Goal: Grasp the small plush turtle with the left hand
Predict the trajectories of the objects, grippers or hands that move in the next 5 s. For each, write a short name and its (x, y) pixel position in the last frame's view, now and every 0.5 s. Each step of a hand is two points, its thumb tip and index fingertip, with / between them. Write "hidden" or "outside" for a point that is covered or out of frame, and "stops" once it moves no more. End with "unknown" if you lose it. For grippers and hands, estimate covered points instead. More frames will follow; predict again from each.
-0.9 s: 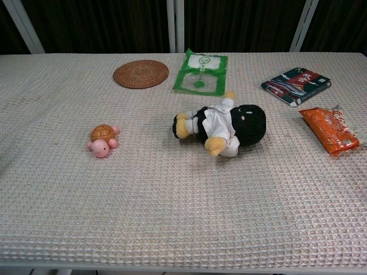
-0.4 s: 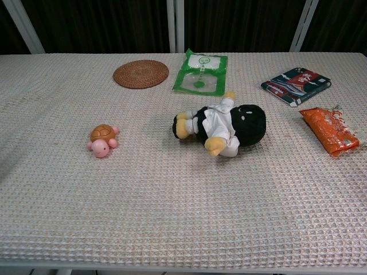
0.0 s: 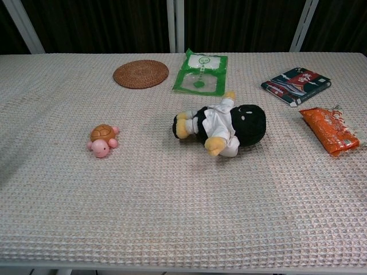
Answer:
pink toy turtle with brown shell: (103, 140) (103, 140) (103, 140) (103, 140) (102, 142) (97, 147) (102, 146) (102, 148) (100, 149) (106, 148) (102, 148)
left robot hand: outside (0, 117)/(30, 65) (54, 132)/(96, 81) (87, 147)/(120, 111) (92, 148)/(111, 128) (93, 149)/(100, 136) (93, 147)/(112, 126) (98, 151)/(108, 136) (102, 152)/(99, 140) (102, 151)/(118, 124) (102, 152)/(106, 138)

